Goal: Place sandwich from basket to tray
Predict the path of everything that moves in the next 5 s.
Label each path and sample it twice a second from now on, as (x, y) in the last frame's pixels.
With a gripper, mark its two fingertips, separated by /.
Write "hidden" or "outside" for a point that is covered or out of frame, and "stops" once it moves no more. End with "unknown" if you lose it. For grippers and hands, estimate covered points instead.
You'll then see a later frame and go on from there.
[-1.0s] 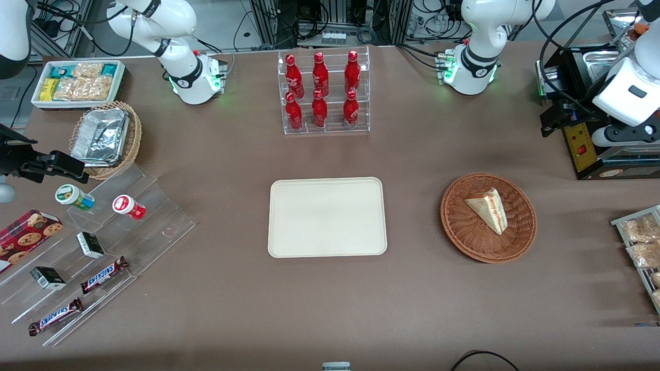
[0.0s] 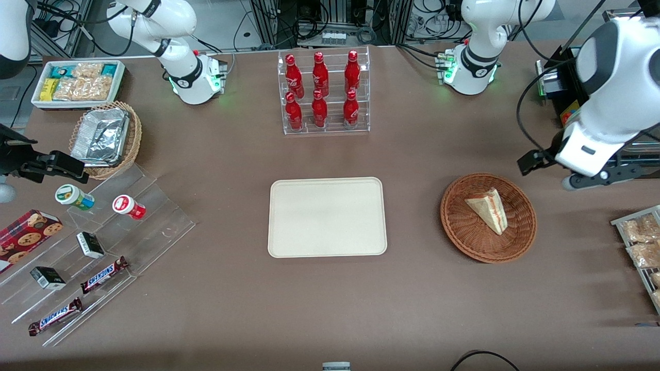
triangular sandwich: (489, 209) (489, 209) (489, 209) (489, 209) (489, 209) (489, 209) (487, 208) (457, 208) (403, 206) (368, 210) (353, 213)
gripper: (524, 172)/(562, 164) (495, 194)/(523, 182) (487, 199)/(513, 185) (489, 205)/(511, 189) (485, 209)/(506, 193) (481, 208)/(494, 197) (481, 204)/(488, 199) (459, 194)/(465, 192) (398, 190)/(404, 189) (360, 199)/(366, 199) (349, 204)/(355, 204)

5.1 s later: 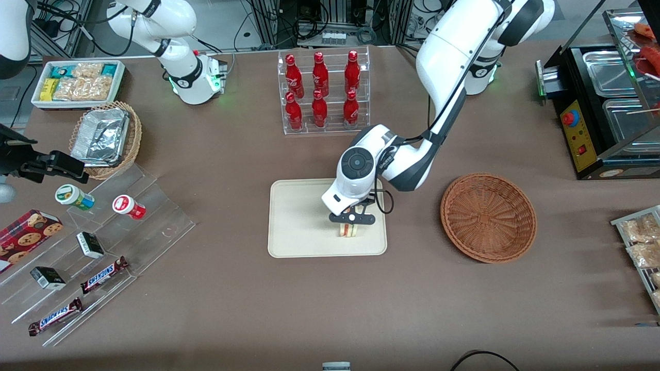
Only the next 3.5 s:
gripper: (349, 205)/(355, 205) (349, 208)/(354, 208) (341, 208)/(362, 210) (335, 212)/(363, 213) (359, 226)/(391, 224) (431, 234)/(465, 230) (503, 199)/(541, 193) (553, 144)/(596, 137)

